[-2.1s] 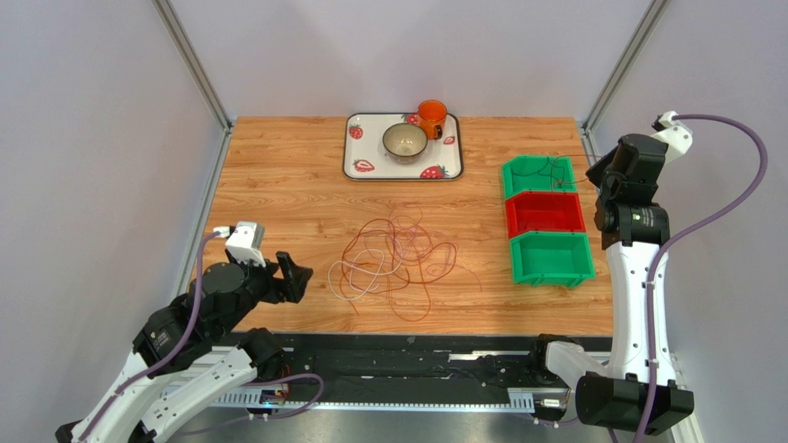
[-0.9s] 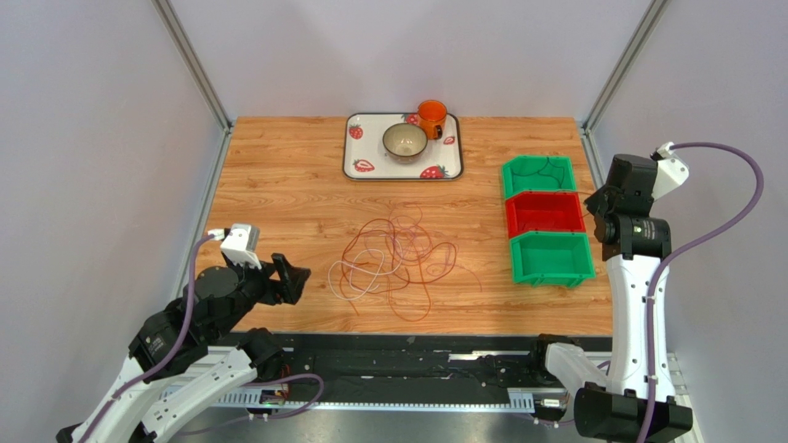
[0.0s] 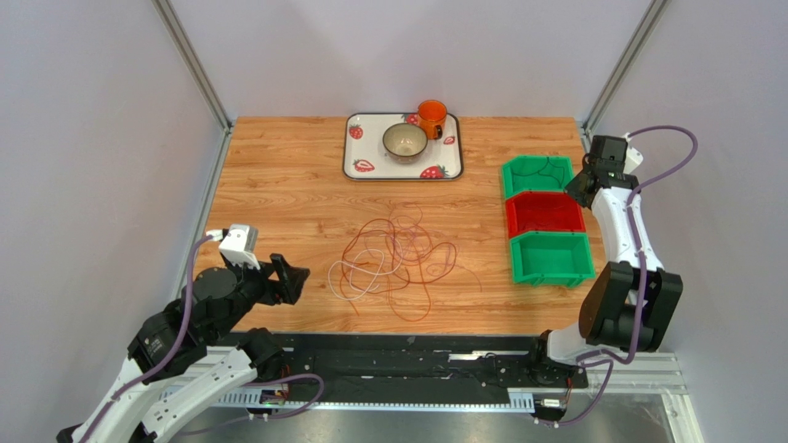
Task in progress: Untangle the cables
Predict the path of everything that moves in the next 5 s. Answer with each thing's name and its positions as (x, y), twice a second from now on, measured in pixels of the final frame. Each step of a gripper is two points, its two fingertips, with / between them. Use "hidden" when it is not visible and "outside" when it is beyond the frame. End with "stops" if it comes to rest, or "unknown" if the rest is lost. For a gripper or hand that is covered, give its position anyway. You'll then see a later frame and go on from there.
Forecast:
robot's left gripper: (277, 265)/(308, 269) (278, 264)/(309, 268) (278, 264)/(310, 268) (277, 264)/(309, 268) (278, 264)/(309, 268) (298, 257)/(329, 261) (368, 241)/(389, 245) (413, 231)/(430, 236) (408, 239)/(421, 242) (405, 235)/(425, 240) (417, 243)/(417, 243)
robot's right gripper: (575, 197)/(575, 197) (566, 204)/(566, 204) (564, 212)/(574, 220) (572, 188)/(578, 193) (530, 212)/(532, 214) (456, 235)/(464, 236) (429, 245)/(438, 245) (463, 258)/(474, 258) (458, 254)/(469, 255) stops

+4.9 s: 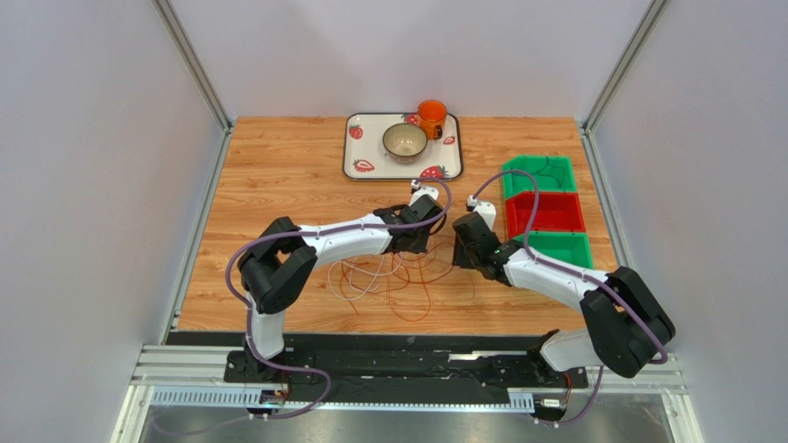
thin pink cable: (421, 244) (417, 215) (385, 161) (375, 186) (387, 220) (401, 236) (461, 261) (462, 291) (461, 305) (461, 312) (461, 314)
robot's left gripper: (417, 243)/(417, 243) (417, 183)/(417, 183) (373, 104)/(373, 104) (336, 132)/(336, 132) (374, 214)/(374, 214) (375, 208)/(375, 208) (451, 232)/(451, 232) (471, 261)/(471, 261) (467, 285)/(467, 285) (458, 304)/(458, 304) (456, 302)/(456, 302)
robot's right gripper: (456, 256)/(466, 257) (456, 255)/(466, 256) (457, 255)/(466, 256) (454, 248)/(470, 249) (450, 249)/(466, 248) (464, 251)/(483, 252) (523, 229)/(546, 238) (524, 244)/(548, 253) (497, 262)/(521, 271) (477, 292)/(498, 299) (470, 303)/(491, 309)

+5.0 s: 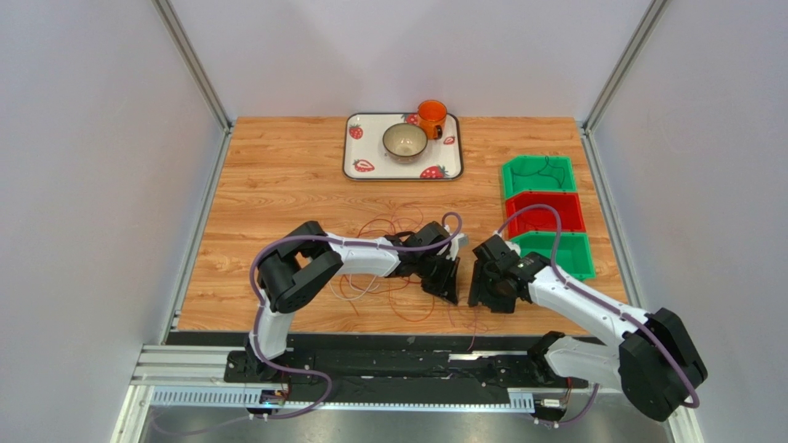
robot's left gripper: (456, 302)/(456, 302) (455, 300)/(455, 300) (455, 299)/(455, 299) (438, 290)/(452, 296) (417, 257)/(439, 270) (376, 260)/(400, 273) (351, 277)/(374, 290) (346, 277)/(368, 291) (334, 275)/(357, 288) (334, 276)/(356, 289) (327, 276)/(350, 290)
robot's right gripper: (471, 306)/(490, 310) (465, 319)/(481, 319) (470, 319)/(470, 319) (472, 311)/(472, 311) (475, 288)/(475, 288) (478, 311)/(479, 311) (468, 314)/(485, 315) (476, 307)/(495, 311) (464, 309)/(486, 312) (464, 301)/(486, 304) (459, 310)/(484, 310)

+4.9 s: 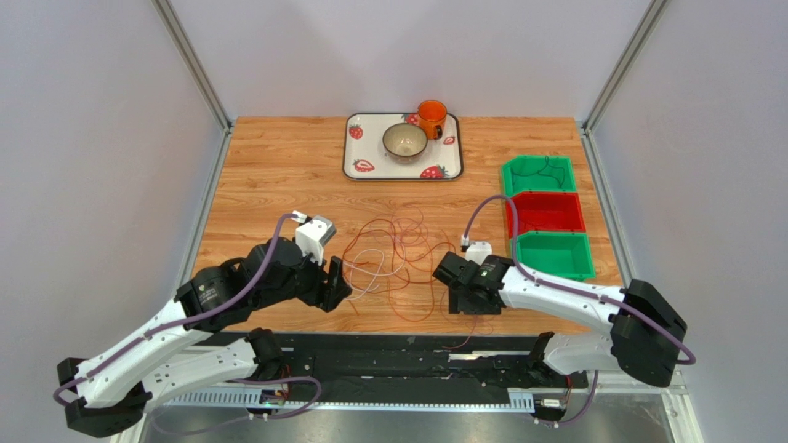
thin pink cable: (467, 316) (467, 316) (465, 316) (463, 315) (462, 303) (472, 263) (506, 222) (529, 172) (543, 168) (543, 194) (538, 206)
robot's right gripper: (459, 309)/(484, 310) (462, 316)/(485, 317) (464, 318)/(474, 318) (462, 317)/(462, 317) (466, 297)/(466, 297) (488, 250)/(488, 250) (515, 189)/(515, 189) (547, 156)/(547, 156) (566, 131)/(566, 131) (561, 168)/(561, 168) (552, 200)/(552, 200)

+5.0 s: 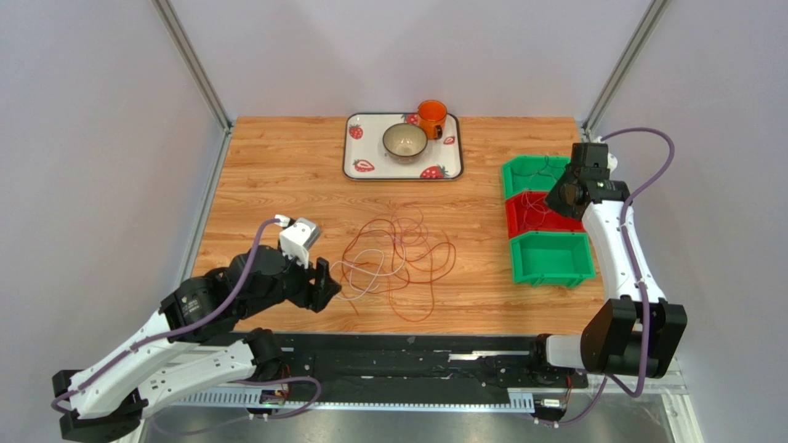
robot's left gripper: (319, 273)/(341, 286) (319, 273)/(341, 286) (320, 273)/(342, 286) (319, 273)/(342, 285) (319, 272)/(341, 285) (318, 272)/(340, 285) (318, 272)/(340, 284) (319, 272)/(340, 285) (319, 272)/(340, 284) (319, 272)/(346, 286) (335, 255)/(364, 258)
robot's right gripper: (551, 206)/(551, 206) (562, 222)/(562, 222) (562, 217)/(562, 217) (543, 218)/(543, 218) (541, 205)/(549, 212) (537, 198)/(543, 203) (532, 198)/(532, 198) (551, 212)/(551, 212) (555, 206)/(555, 206) (493, 197)/(502, 199) (435, 259)/(447, 256)

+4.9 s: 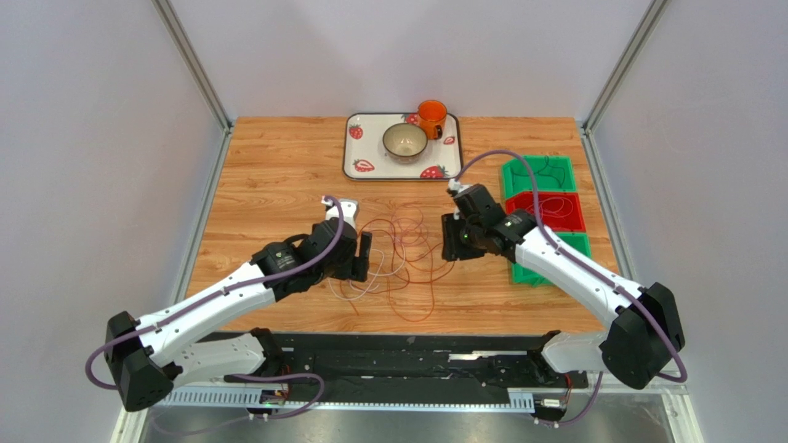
white cable: (367, 271) (367, 271) (367, 271) (368, 268) (374, 260) (394, 273) (395, 277) (395, 276) (393, 275) (397, 265) (472, 190)
robot's left gripper: (337, 259)/(366, 264) (343, 262)/(369, 260) (343, 271)/(368, 266) (355, 262)/(355, 262) (371, 226)/(371, 226) (394, 244)/(394, 244) (389, 250)/(389, 250) (388, 248)/(388, 248) (386, 247)/(386, 247) (376, 247)/(376, 247) (315, 257)/(347, 272)
robot's right gripper: (444, 256)/(456, 255) (429, 263)/(440, 260) (441, 273)/(453, 271) (445, 277)/(456, 275) (429, 262)/(441, 258) (419, 244)/(436, 235) (398, 256)/(410, 245) (389, 267)/(398, 255) (379, 273)/(384, 264) (380, 265)/(380, 265) (441, 135)/(441, 135)

